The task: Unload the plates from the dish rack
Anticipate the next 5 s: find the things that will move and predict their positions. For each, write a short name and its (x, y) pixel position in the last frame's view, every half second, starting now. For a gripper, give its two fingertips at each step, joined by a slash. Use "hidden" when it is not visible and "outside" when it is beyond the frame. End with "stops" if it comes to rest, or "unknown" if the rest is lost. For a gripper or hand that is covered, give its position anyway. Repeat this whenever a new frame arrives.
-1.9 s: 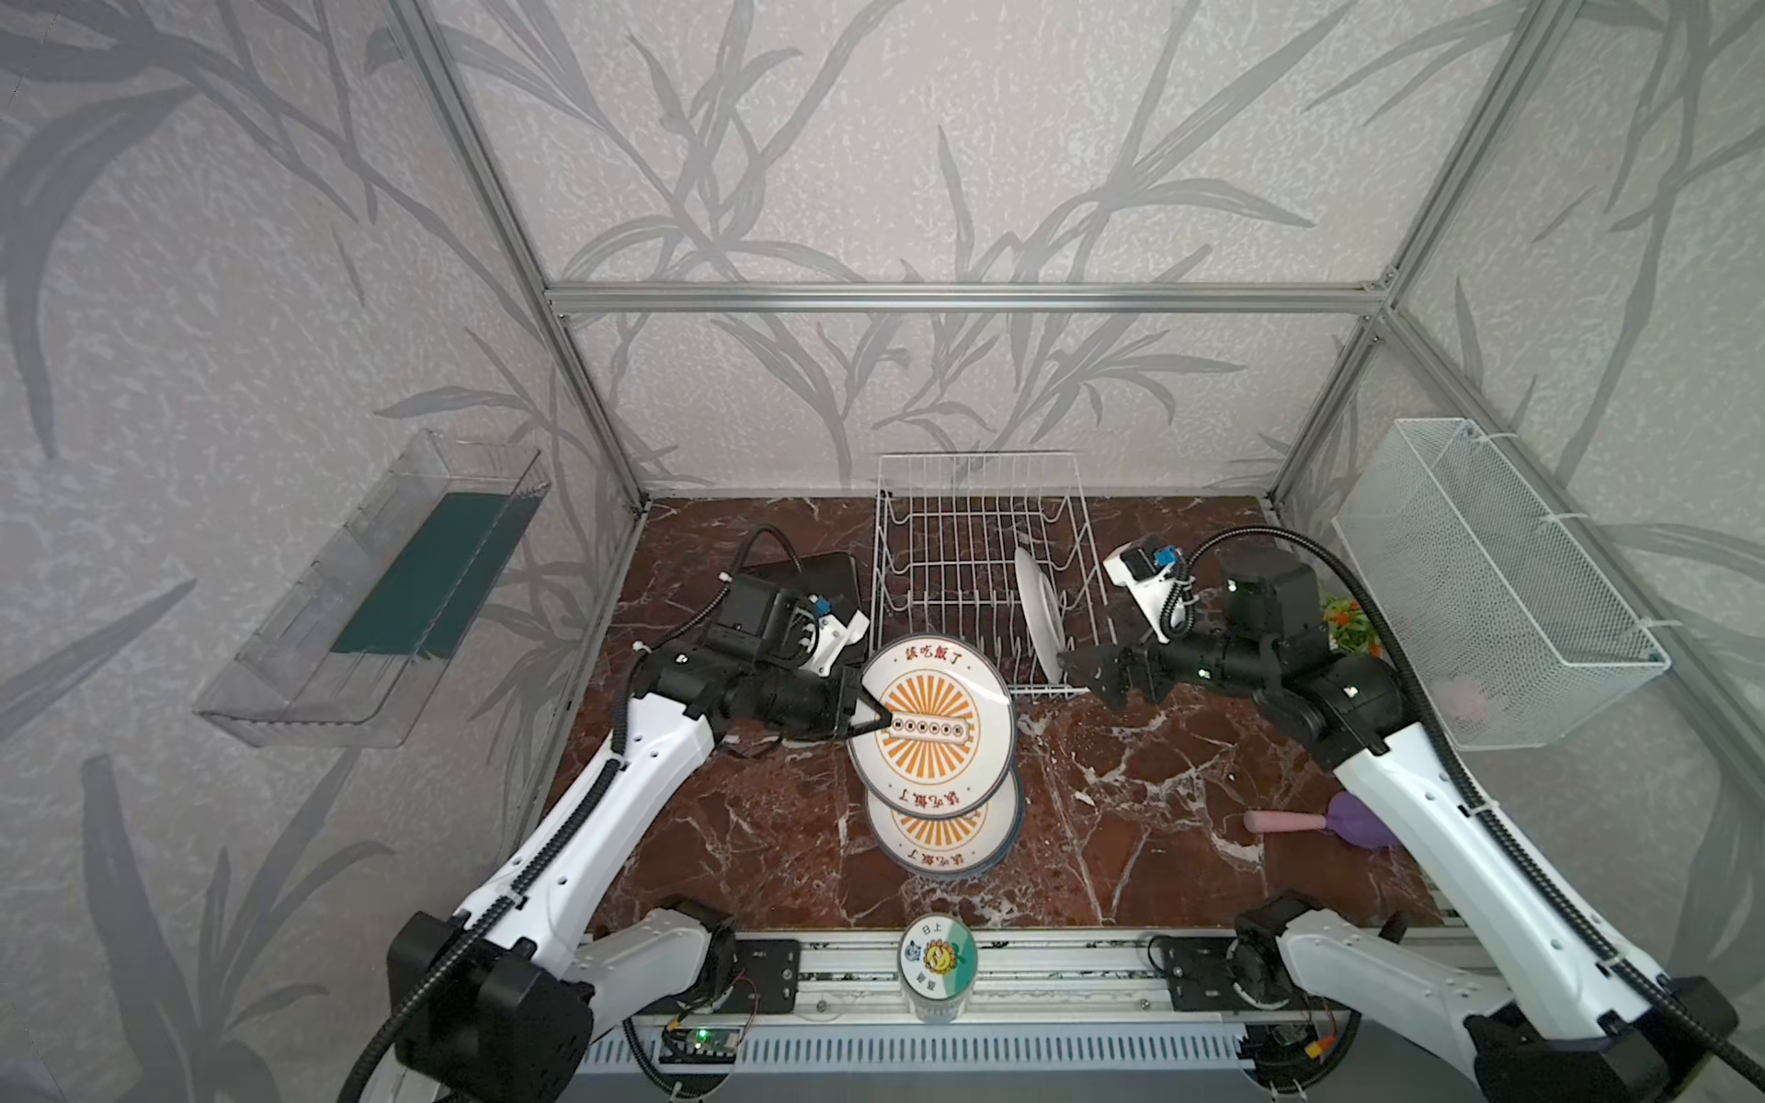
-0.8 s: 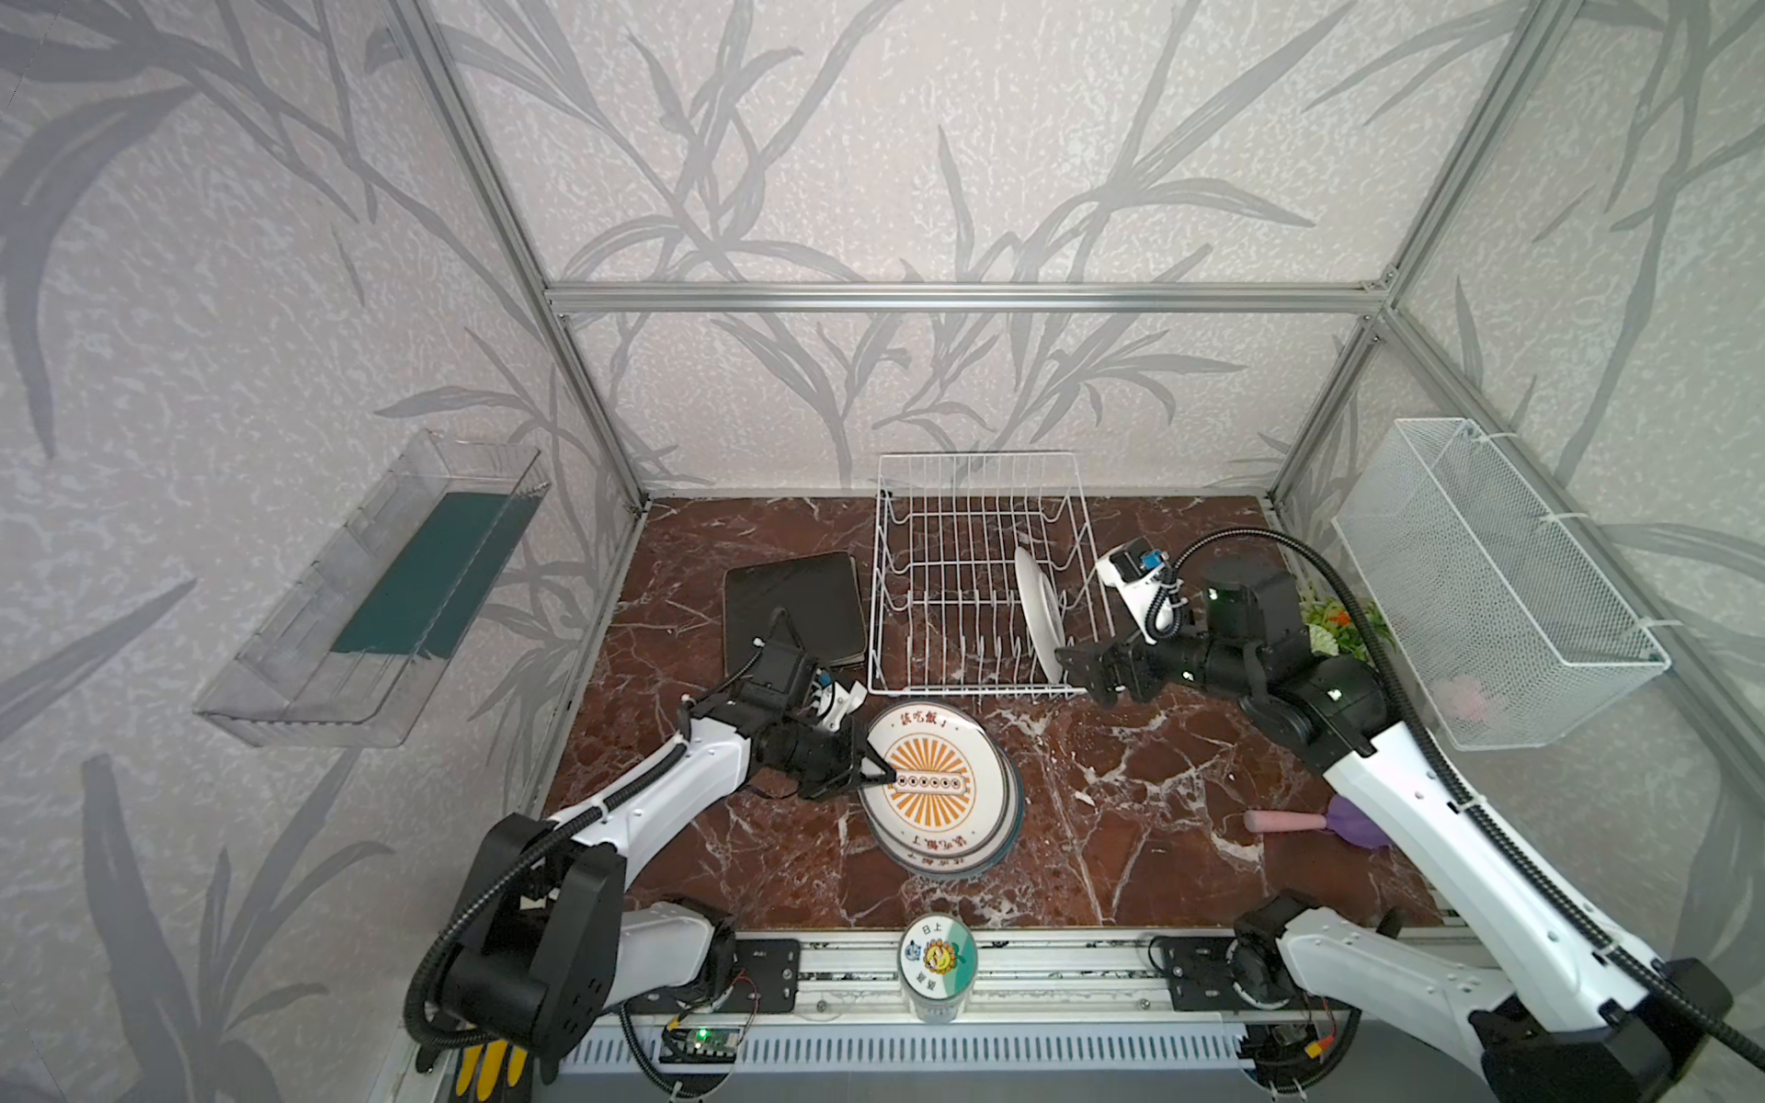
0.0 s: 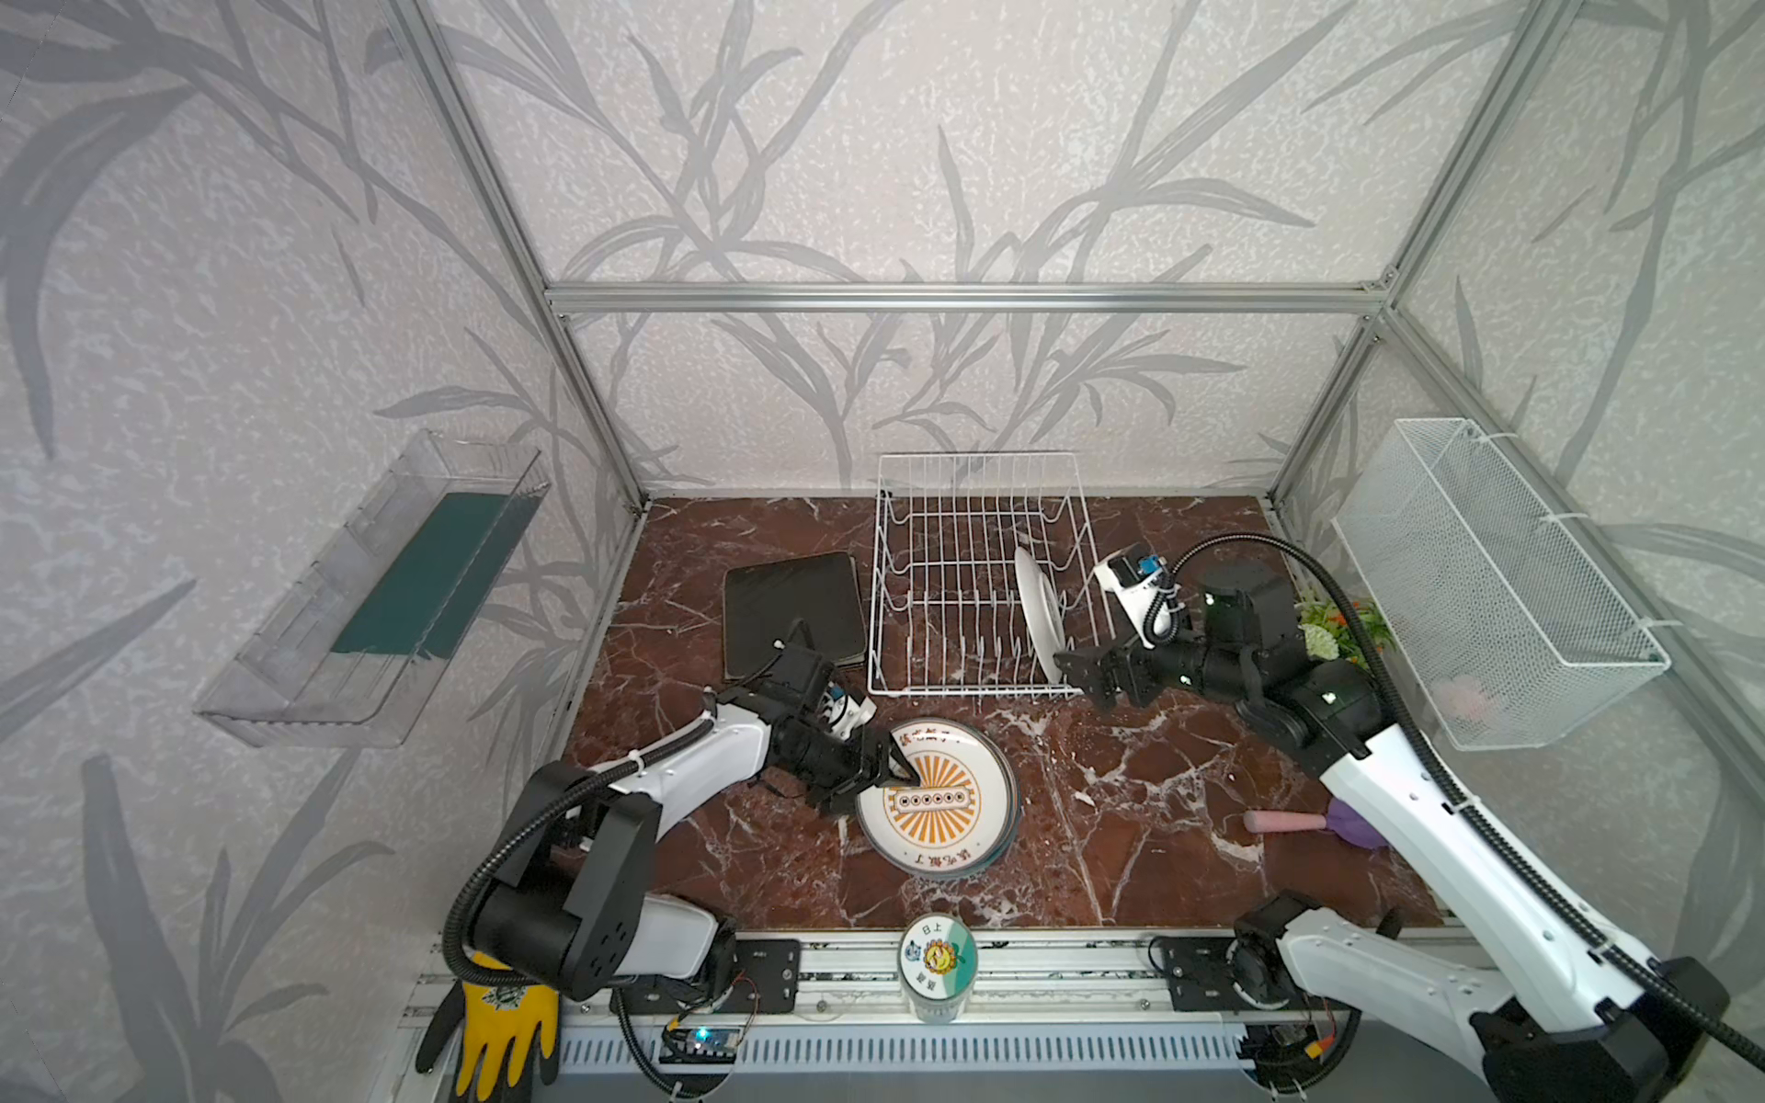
white plate with orange sunburst: (1040, 612) (1040, 612) (1040, 612) (1040, 612) (1040, 612) (1040, 612) (1040, 612) (1040, 612) (1038, 591) (1018, 554) (973, 526)
robot's left gripper: (876, 806)/(916, 782) (858, 796)/(914, 770) (843, 773)/(905, 751) (857, 652)/(917, 637) (955, 595)/(1001, 580) (1018, 609)/(1047, 599) (1040, 601)/(1045, 599) (1042, 598)/(1046, 597) (1040, 583)/(1043, 581) (1025, 538)/(1029, 537) (966, 553)/(971, 554)
robot's right gripper: (1055, 660)/(1109, 615) (1055, 658)/(1108, 614) (1056, 657)/(1111, 614) (1076, 646)/(1139, 607) (1102, 638)/(1171, 614) (1111, 633)/(1182, 614) (1111, 628)/(1182, 609) (1108, 621)/(1178, 605) (1107, 614)/(1175, 599) (1109, 604)/(1178, 593) (1097, 559)/(1160, 564)

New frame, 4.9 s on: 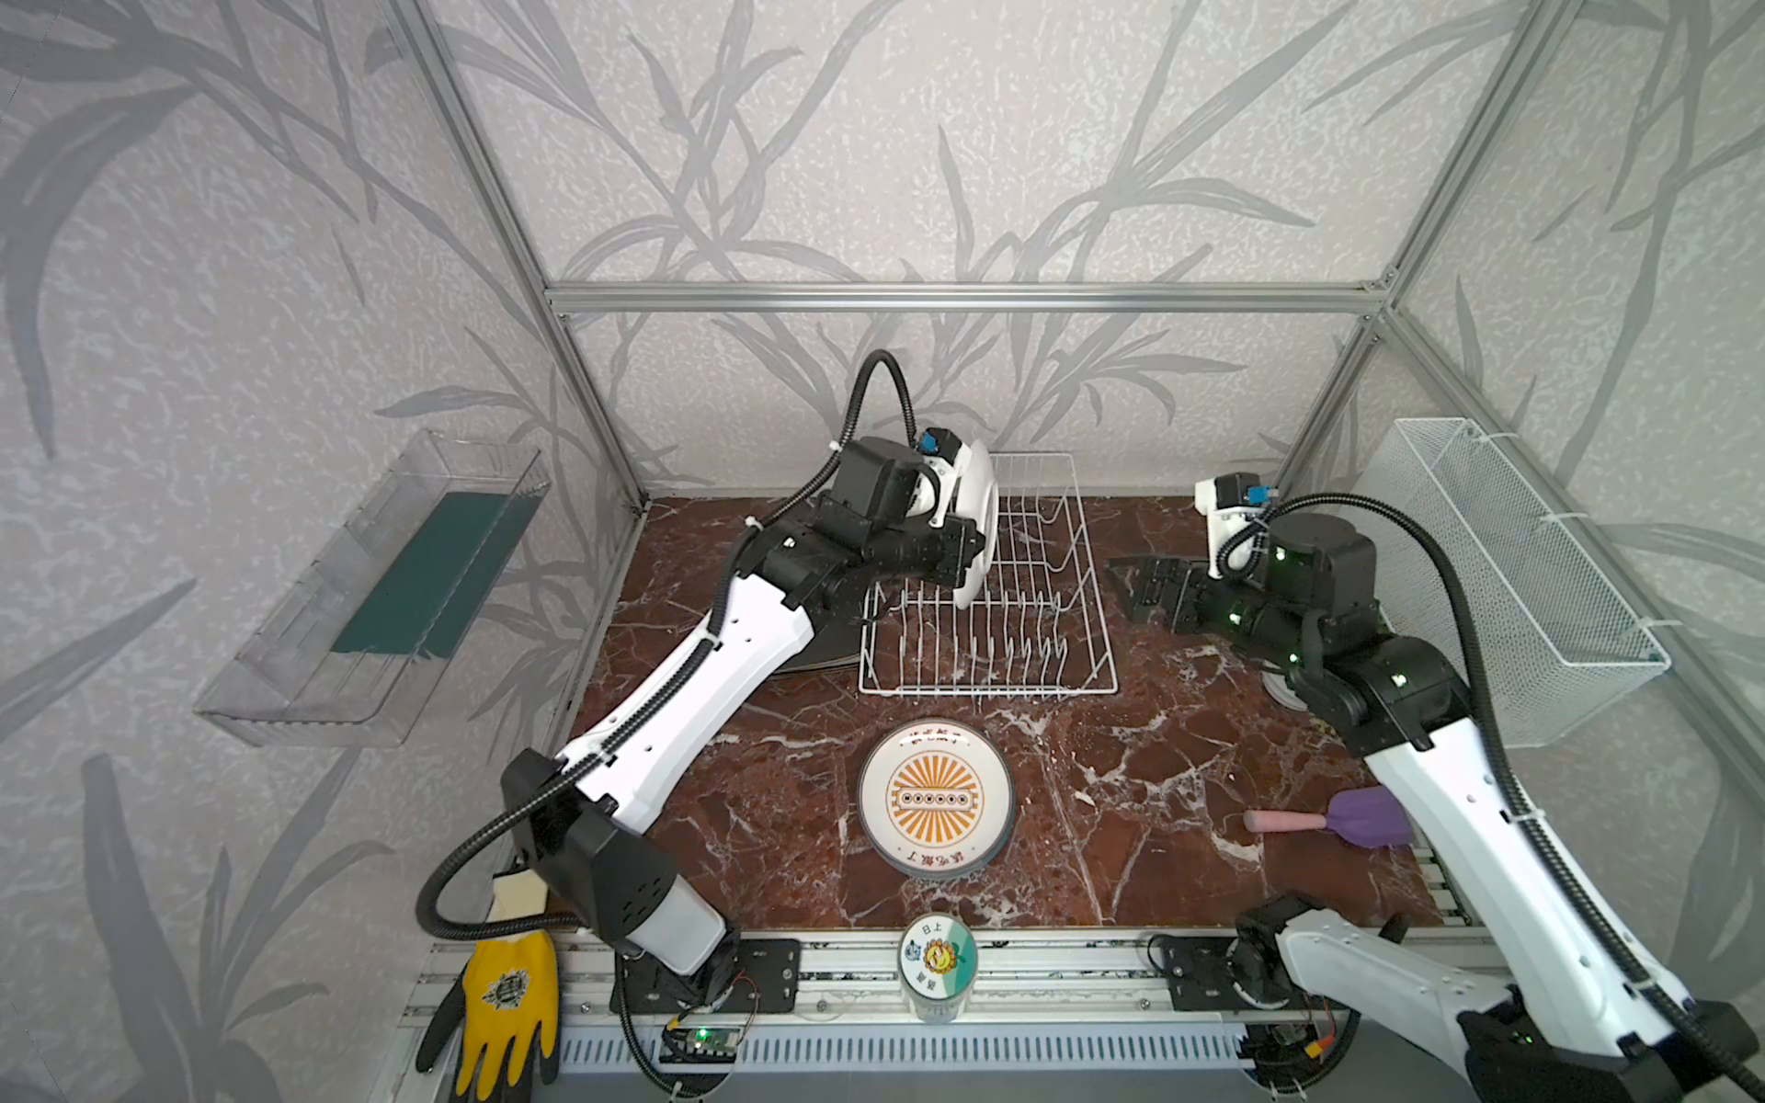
white plate with orange sunburst: (974, 521) (971, 546) (968, 580) (970, 600) (965, 597) (979, 601) (1018, 596) (1010, 686) (994, 777) (975, 789) (956, 791)
robot's left gripper: (980, 542)/(984, 543) (943, 589)/(947, 594) (939, 632)/(940, 638) (942, 644)/(942, 649) (940, 639)/(940, 644) (940, 598)/(945, 665) (876, 579)/(923, 650) (849, 610)/(904, 672) (841, 629)/(896, 690) stops
robot's right gripper: (1105, 564)/(1171, 565) (1073, 554)/(1128, 571) (1041, 559)/(1084, 580) (1016, 580)/(1043, 596) (1016, 598)/(1021, 602) (1023, 604)/(1027, 607) (1073, 595)/(1075, 599) (1062, 668)/(1066, 670) (1042, 756)/(1046, 758) (1020, 770)/(1025, 772) (997, 772)/(1008, 777)

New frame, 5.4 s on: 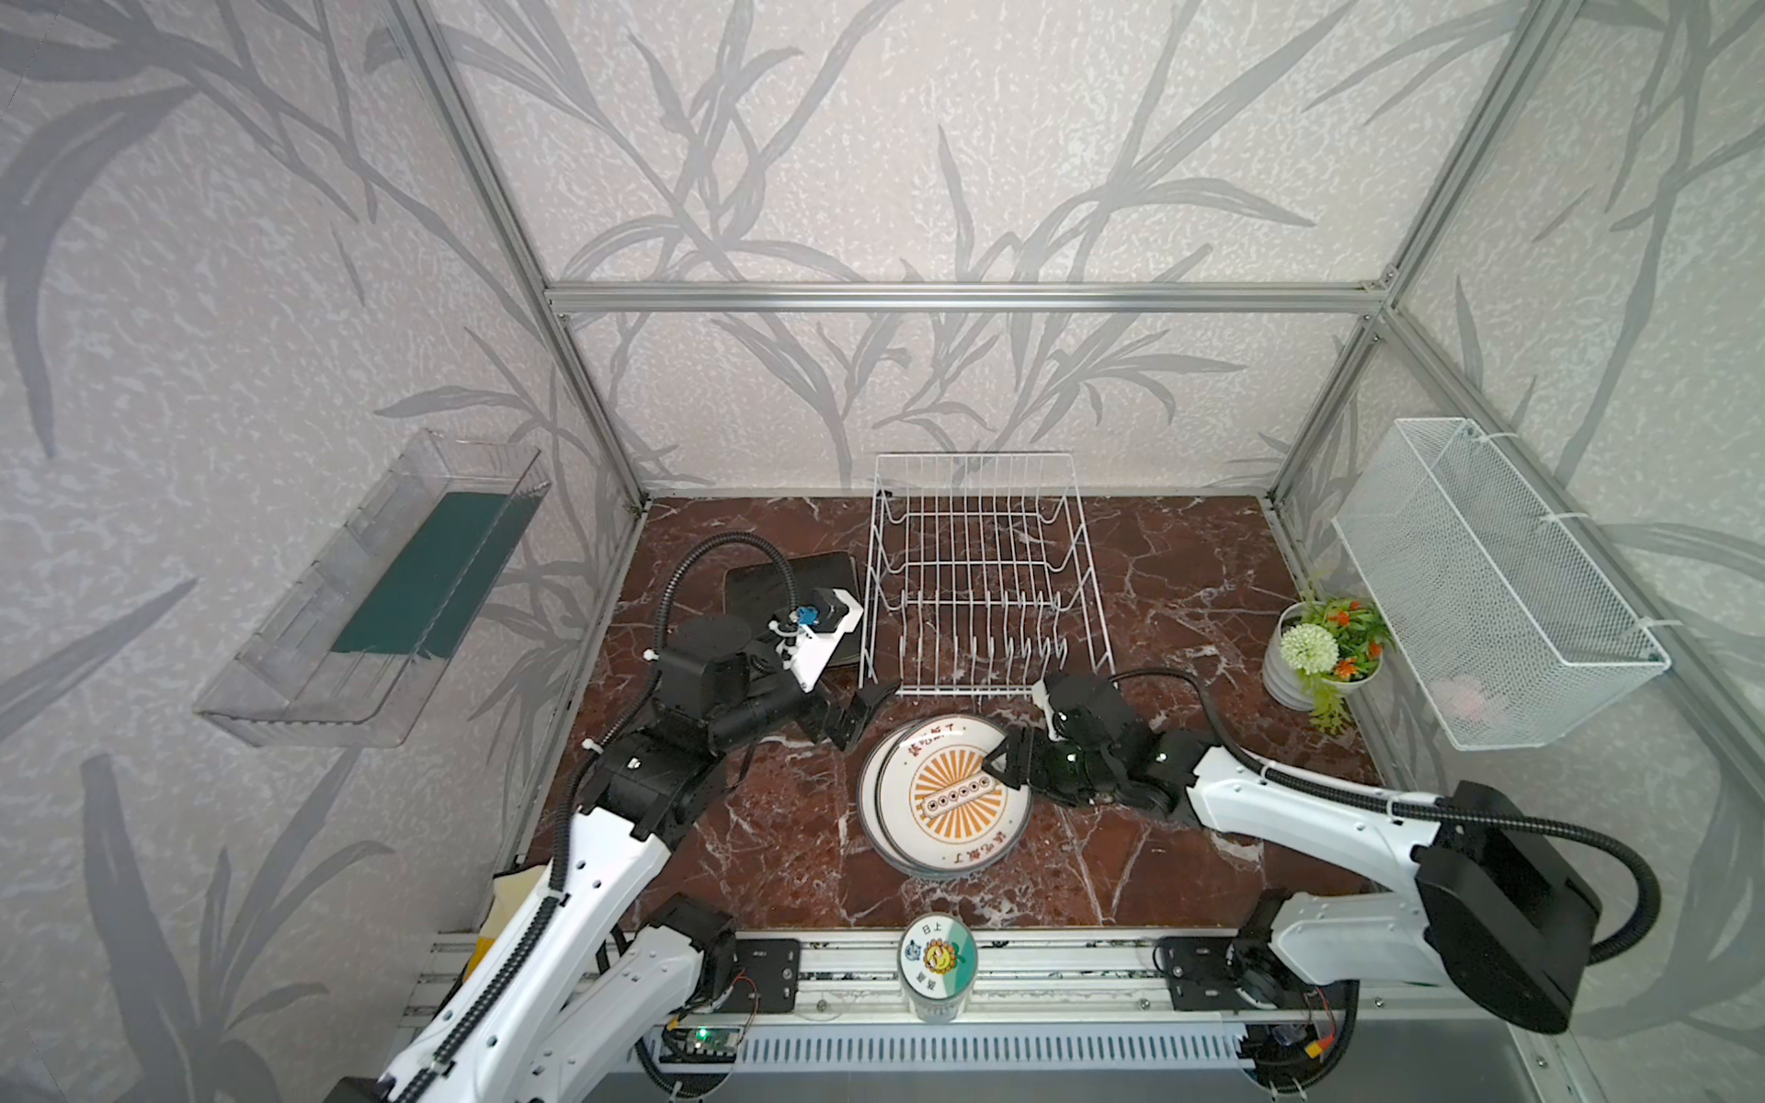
robot's left gripper: (844, 624)/(897, 682) (851, 605)/(905, 661) (829, 587)/(892, 636) (714, 562)/(801, 576) (659, 669)/(738, 653) (665, 690)/(736, 667) (661, 680)/(729, 657) (660, 666)/(728, 643) (677, 646)/(745, 630) stops
robot's right gripper: (983, 766)/(1016, 780) (966, 762)/(1024, 781) (961, 764)/(1021, 770) (1041, 666)/(1106, 632) (1187, 651)/(1268, 661) (1176, 672)/(1250, 683) (1155, 641)/(1224, 644) (1141, 644)/(1208, 641) stops

